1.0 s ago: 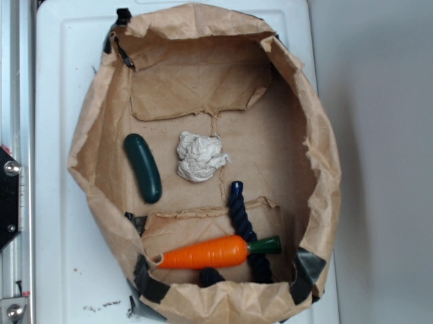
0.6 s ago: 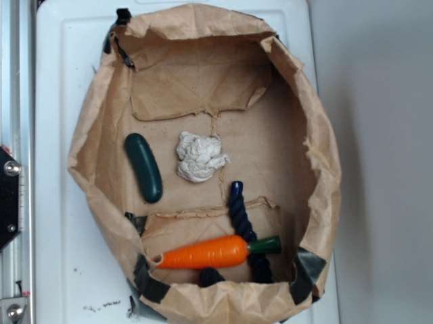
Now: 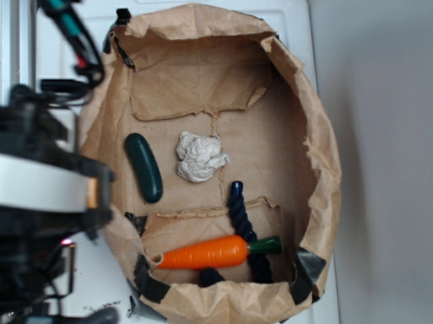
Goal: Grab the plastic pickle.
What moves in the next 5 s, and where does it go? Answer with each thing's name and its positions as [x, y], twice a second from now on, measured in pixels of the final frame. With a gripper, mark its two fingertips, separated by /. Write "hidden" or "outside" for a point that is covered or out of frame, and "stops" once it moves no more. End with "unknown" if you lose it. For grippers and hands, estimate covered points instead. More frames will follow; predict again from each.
black robot gripper: [73, 145]/[62, 233] [152, 123]/[113, 203] [168, 122]/[122, 189] [169, 122]/[124, 186] [189, 112]/[142, 171] [210, 111]/[164, 166] [169, 127]/[122, 189] [155, 133]/[107, 189] [164, 134]/[119, 189] [168, 140]/[127, 187] [166, 146]/[138, 184]

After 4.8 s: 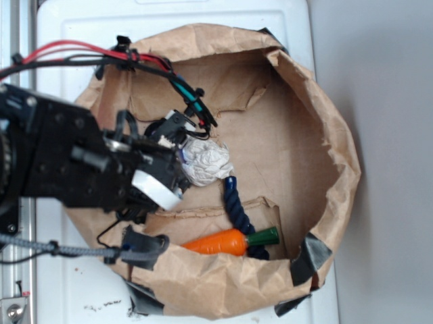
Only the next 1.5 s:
dark green plastic pickle: hidden hidden [164, 143] [170, 119]
black robot gripper: [165, 143]/[132, 186] [167, 151]/[146, 182] [172, 137]/[152, 167] [181, 105]/[160, 139]

